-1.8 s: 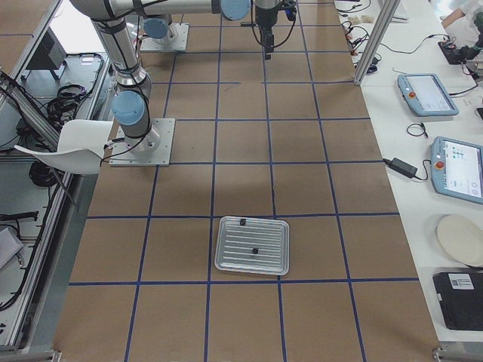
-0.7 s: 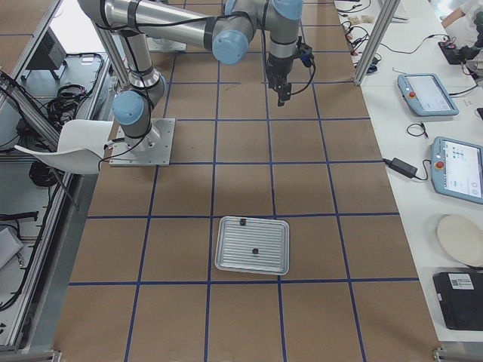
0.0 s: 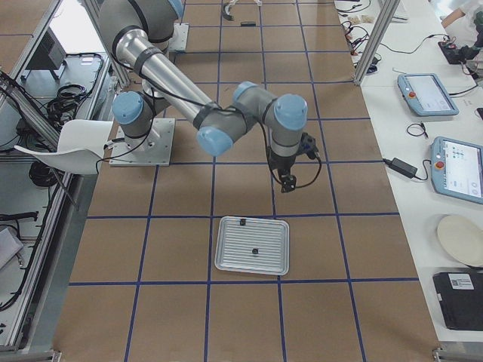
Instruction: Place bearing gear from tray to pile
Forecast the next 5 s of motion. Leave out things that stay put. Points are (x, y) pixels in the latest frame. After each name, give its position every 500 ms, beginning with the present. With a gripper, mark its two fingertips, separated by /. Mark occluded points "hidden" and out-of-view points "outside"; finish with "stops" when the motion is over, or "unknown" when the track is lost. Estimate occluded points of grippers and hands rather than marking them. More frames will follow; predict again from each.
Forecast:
small black bearing gear: (255, 251) (255, 251) (255, 251) (255, 251) (255, 251) (254, 252) (270, 211) (277, 161) (267, 112) (260, 86) (254, 81)
right gripper: (285, 192)/(281, 184) (271, 246)/(266, 237) (266, 254)/(261, 244) (262, 256)/(257, 247) (258, 259)/(253, 249) (257, 257)/(253, 250) (272, 214)/(269, 209) (278, 162)/(276, 159) (267, 114)/(266, 110) (262, 88)/(261, 85) (260, 83)/(260, 79)

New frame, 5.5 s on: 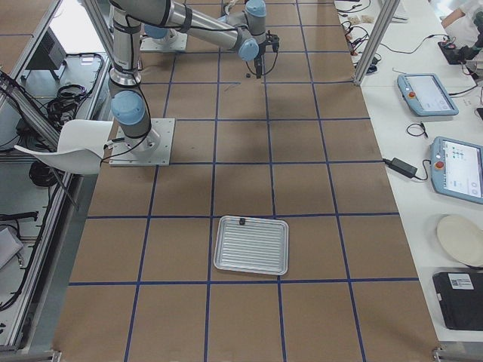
small black bearing gear: (248, 75) hidden hidden hidden (248, 75) (248, 75) (248, 75) (255, 64) (257, 48) (254, 32) (250, 16)
small black bearing gear: (242, 222) (242, 222) (242, 222) (242, 222) (242, 222) (242, 222) (242, 222) (242, 222) (244, 215) (247, 205) (250, 195)
right gripper: (259, 78)/(258, 74) (275, 119)/(265, 108) (281, 155)/(264, 141) (270, 182)/(250, 171) (258, 209)/(236, 201) (254, 219)/(230, 213) (254, 220)/(230, 214) (253, 222)/(232, 217) (252, 217)/(236, 212) (253, 207)/(241, 203) (253, 196)/(246, 193)
left gripper: outside outside (248, 41)/(248, 37) (248, 56)/(248, 52) (248, 71)/(248, 67) (248, 77)/(248, 73) (248, 78)/(248, 74) (255, 66)/(255, 63) (257, 50)/(257, 47) (254, 34)/(254, 31) (250, 17)/(250, 14)

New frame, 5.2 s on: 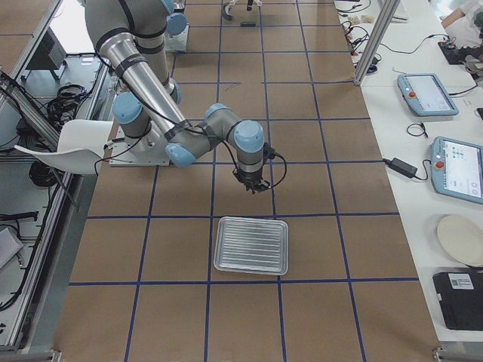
small black bearing gear: (251, 191) (270, 149) (262, 119) (252, 90) (247, 74) stops
right gripper: (254, 192)/(248, 189) (272, 151)/(268, 147) (264, 121)/(261, 117) (253, 91)/(252, 88) (249, 75)/(248, 72) (252, 74)/(251, 70) (255, 73)/(254, 68) (257, 69)/(256, 64) (258, 64)/(257, 59) stops
left gripper: (249, 11)/(249, 8) (247, 14)/(247, 11) (247, 13)/(247, 10) (247, 13)/(247, 9) (249, 17)/(249, 13) (251, 28)/(251, 24) (254, 40)/(254, 35) (252, 55)/(252, 51) (248, 73)/(248, 68) (247, 78)/(247, 73) (248, 68)/(248, 64)

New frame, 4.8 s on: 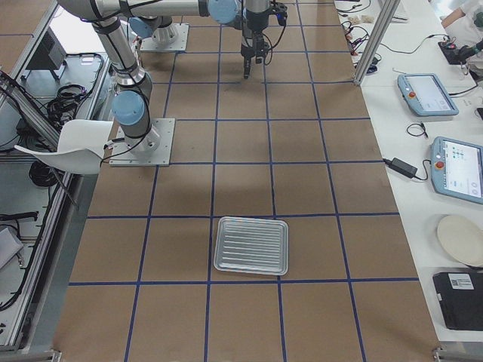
left gripper: (246, 78)/(246, 74) (251, 55)/(251, 52) (256, 32)/(256, 29) (255, 23)/(255, 20) (254, 18)/(254, 15) (252, 13)/(252, 10) (252, 13)/(252, 10) outside outside outside outside

